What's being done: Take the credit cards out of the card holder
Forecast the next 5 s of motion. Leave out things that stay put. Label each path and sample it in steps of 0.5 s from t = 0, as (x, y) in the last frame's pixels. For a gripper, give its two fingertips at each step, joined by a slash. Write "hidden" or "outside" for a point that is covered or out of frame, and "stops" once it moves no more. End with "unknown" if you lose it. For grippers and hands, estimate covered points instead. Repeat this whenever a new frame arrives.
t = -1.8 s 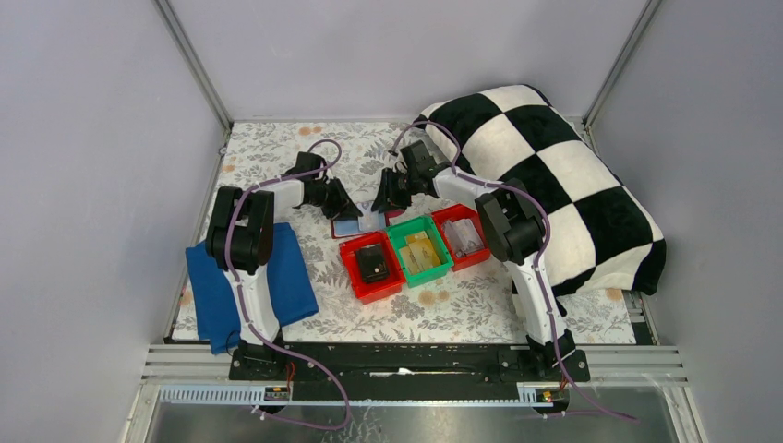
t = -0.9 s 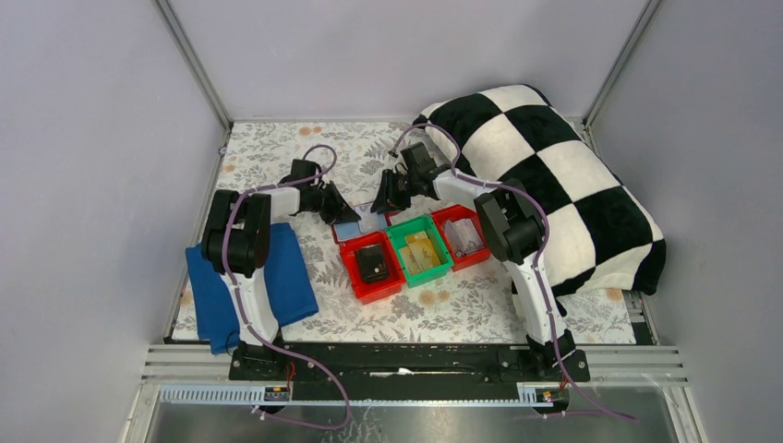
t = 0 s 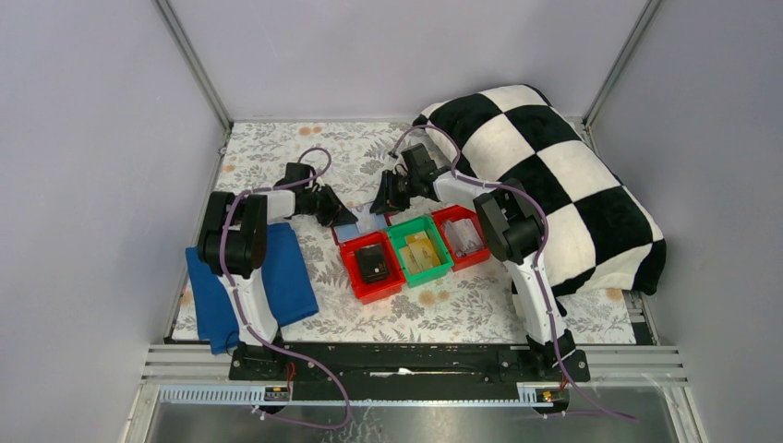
white credit card: (368, 219) (367, 219) (367, 219) (367, 219) (366, 219) (364, 220) (357, 220) (351, 220) (346, 221) stops
robot's left gripper: (355, 220)/(356, 219) (356, 221)/(356, 221) (355, 220)/(357, 219) (357, 219)/(357, 219) (356, 222)/(356, 222) (353, 224)/(353, 224) (349, 221)/(349, 221) (343, 220)/(343, 220) (340, 224)/(340, 224) (332, 224)/(332, 224) (332, 223)/(332, 223)
robot's right gripper: (371, 211)/(376, 213) (371, 212)/(376, 213) (371, 212)/(376, 213) (371, 212)/(376, 213) (374, 213)/(379, 215) (374, 214)/(380, 216) (363, 211)/(369, 212) (361, 215)/(367, 217) (361, 215)/(367, 217) (362, 215)/(368, 217) (353, 213)/(360, 214)

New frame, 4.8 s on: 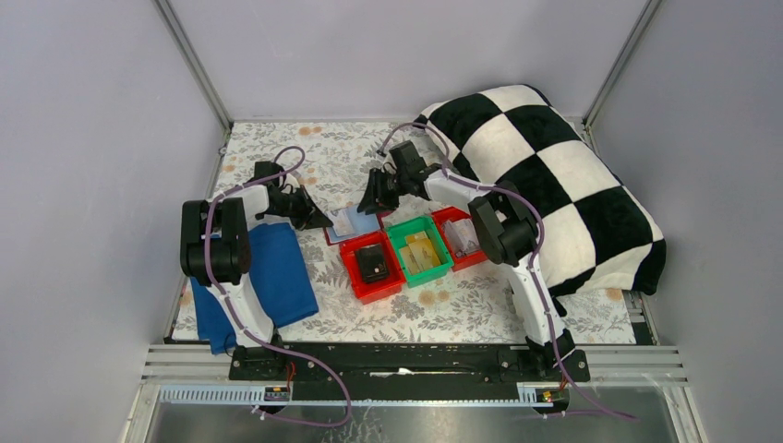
white credit card: (341, 223) (341, 223) (343, 223) (343, 222) (338, 190) (354, 171) (356, 167) (398, 191) (458, 229) (461, 235) (462, 236)
robot's left gripper: (332, 223)/(332, 223) (333, 223)/(333, 223) (333, 223)/(335, 220) (337, 222)/(337, 222) (328, 181)/(328, 181) (348, 171)/(348, 171) (354, 166)/(354, 166) (346, 176)/(356, 170) (337, 187)/(350, 181) (338, 196)/(352, 189) (316, 181)/(337, 176)
robot's right gripper: (358, 211)/(365, 213) (342, 221)/(349, 222) (343, 222)/(350, 223) (342, 222)/(348, 224) (343, 190)/(353, 192) (361, 167)/(366, 170) (359, 169)/(359, 170) (385, 168)/(385, 168) (460, 224)/(460, 224) (455, 238)/(466, 237) (474, 184)/(507, 185)

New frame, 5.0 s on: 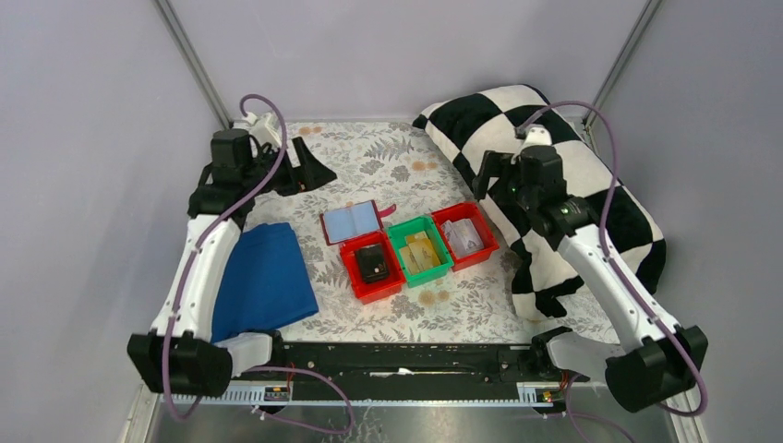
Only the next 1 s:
robot's left gripper: (314, 178)/(335, 174) (285, 164)/(312, 159) (277, 165)/(306, 157)
robot's right gripper: (476, 181)/(510, 183) (496, 166)/(531, 173) (499, 170)/(534, 178)

